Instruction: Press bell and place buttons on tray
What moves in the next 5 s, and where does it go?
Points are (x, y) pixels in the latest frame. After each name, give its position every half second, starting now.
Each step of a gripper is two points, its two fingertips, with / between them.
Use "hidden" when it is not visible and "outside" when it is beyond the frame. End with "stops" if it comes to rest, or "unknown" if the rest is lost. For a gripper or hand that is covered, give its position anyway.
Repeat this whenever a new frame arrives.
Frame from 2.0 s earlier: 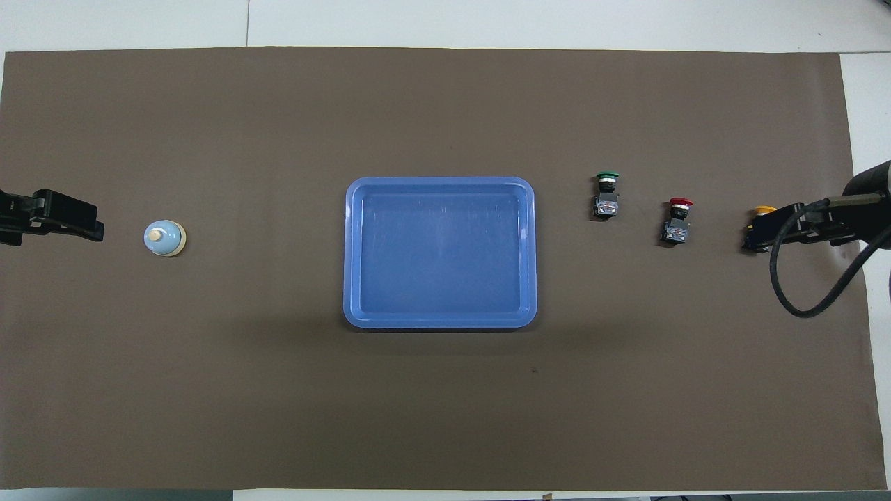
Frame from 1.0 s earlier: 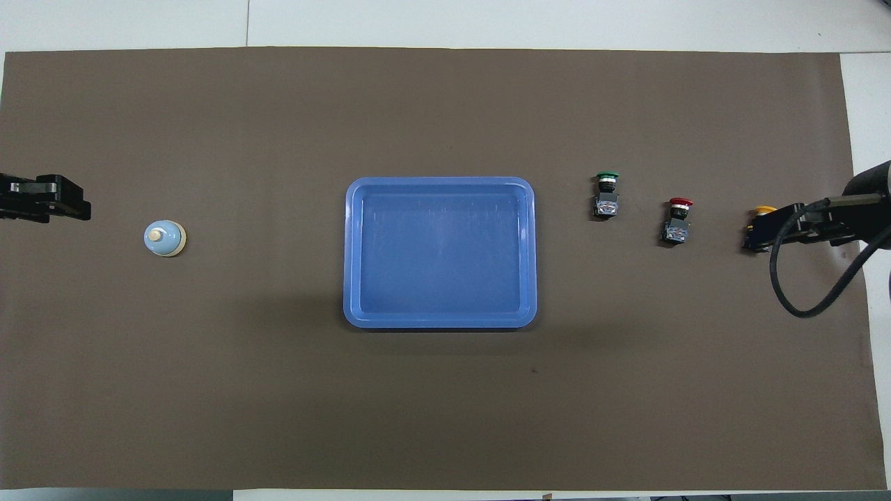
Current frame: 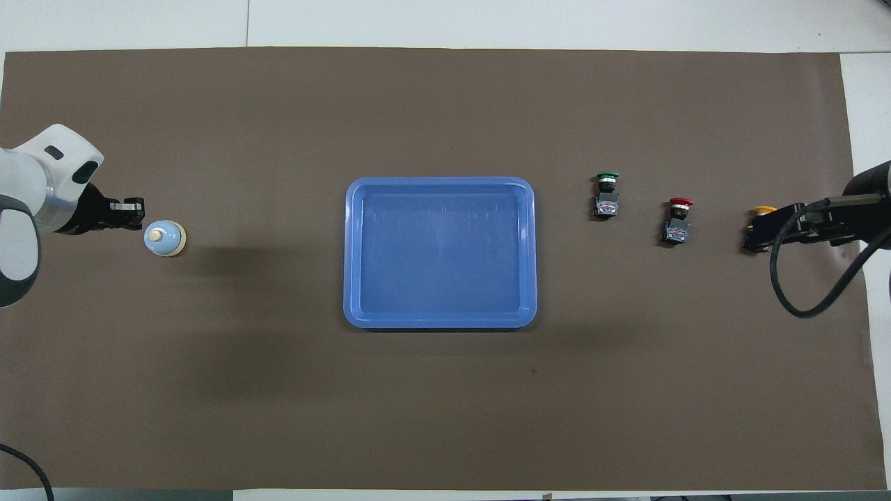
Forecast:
left gripper: (142, 224)/(143, 212) (158, 234)/(161, 224) (159, 231)/(160, 220) (127, 224)/(120, 204) (105, 251)/(99, 233) (110, 264)/(104, 246) (114, 260)/(109, 242) (114, 253)/(110, 235) (110, 250)/(104, 231) stops
right gripper: (745, 242)/(753, 225) (745, 242)/(753, 225) (745, 242)/(753, 225) (745, 242)/(753, 225) (745, 242)/(753, 225) (748, 242)/(756, 225) (755, 241)/(760, 224) (721, 231)/(725, 213) (637, 208)/(646, 195) (595, 199)/(617, 197) (596, 199)/(618, 199)

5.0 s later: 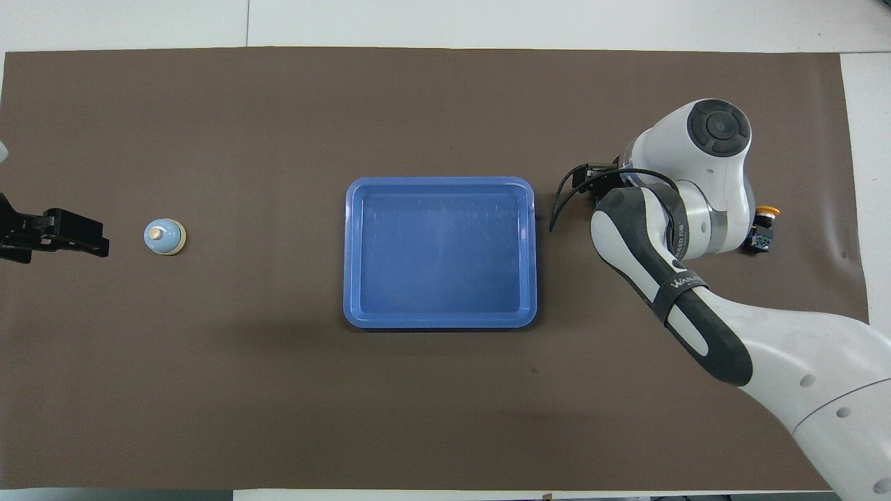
green push button: (606, 196) (606, 196) hidden hidden hidden hidden hidden hidden (490, 241) stops
right gripper: (596, 199)/(618, 199) (599, 198)/(614, 198) (597, 195)/(612, 195) (501, 213)/(516, 213) (471, 236)/(486, 236) (477, 242)/(493, 242) (480, 238)/(500, 238) (478, 237)/(504, 237) (555, 189)/(582, 189) (667, 192)/(692, 194) (667, 211)/(691, 215)

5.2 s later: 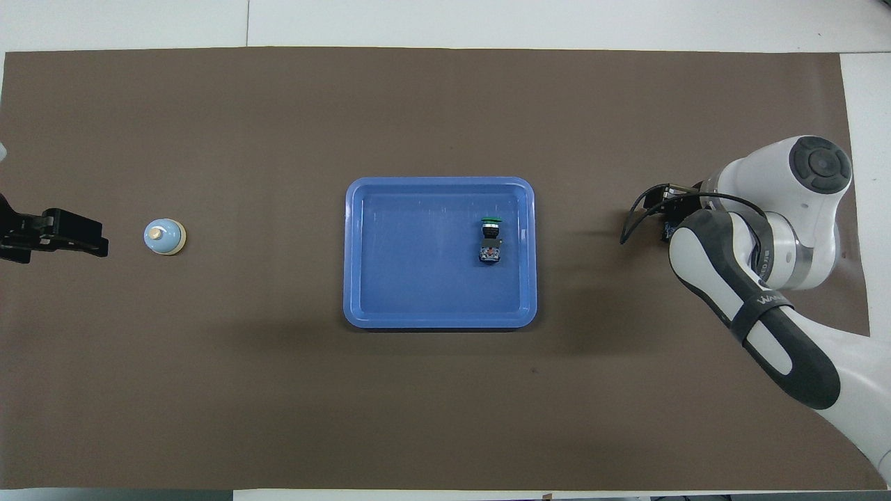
red push button: (677, 221) (674, 220) (661, 213) hidden hidden hidden (434, 257) stops
yellow push button: hidden hidden hidden (760, 230) (760, 230) (760, 230) (760, 230) hidden (760, 230) (760, 230) (728, 211)
right gripper: (665, 217)/(689, 221) (666, 218)/(684, 221) (631, 209)/(647, 212) (503, 208)/(520, 211) (422, 238)/(439, 241) (425, 245)/(446, 247) (540, 197)/(567, 201) (689, 180)/(716, 186) (748, 218)/(773, 225) (750, 227)/(771, 232) (720, 207)/(736, 211)

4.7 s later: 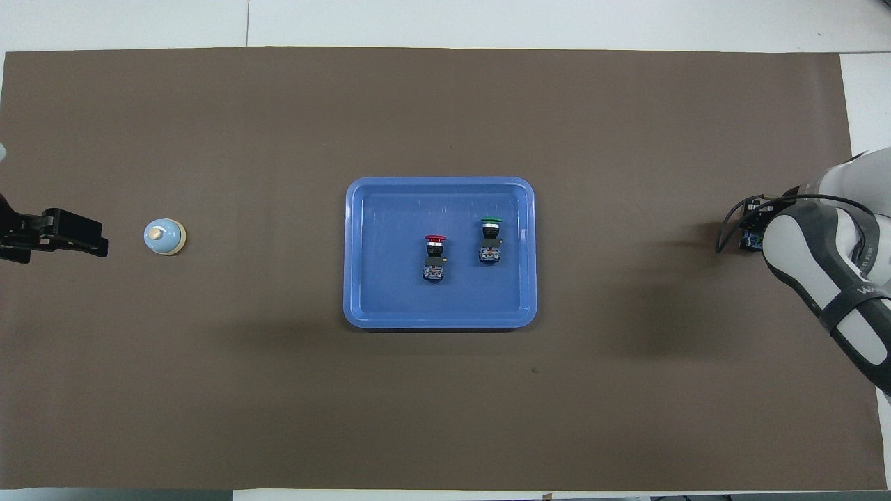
yellow push button: (759, 230) (714, 202) hidden hidden hidden (395, 273) stops
right gripper: (752, 227)/(767, 231) (703, 198)/(719, 202) (442, 214)/(459, 218) (378, 261)/(394, 265) (387, 268)/(404, 273) (394, 232)/(420, 238) (597, 154)/(623, 153) (691, 169)/(697, 149) (740, 206)/(745, 185) (755, 222)/(760, 204) (764, 232)/(768, 216)

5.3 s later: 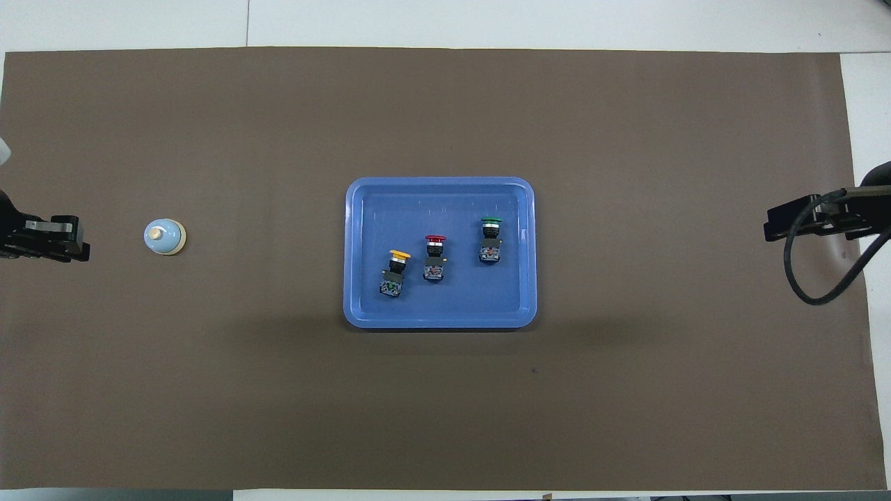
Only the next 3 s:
left gripper: (89, 255)/(82, 234) (103, 233)/(100, 215) (142, 225)/(146, 212) (158, 227)/(163, 216) (155, 221)/(156, 209) (123, 214)/(118, 196) (109, 225)/(102, 207)

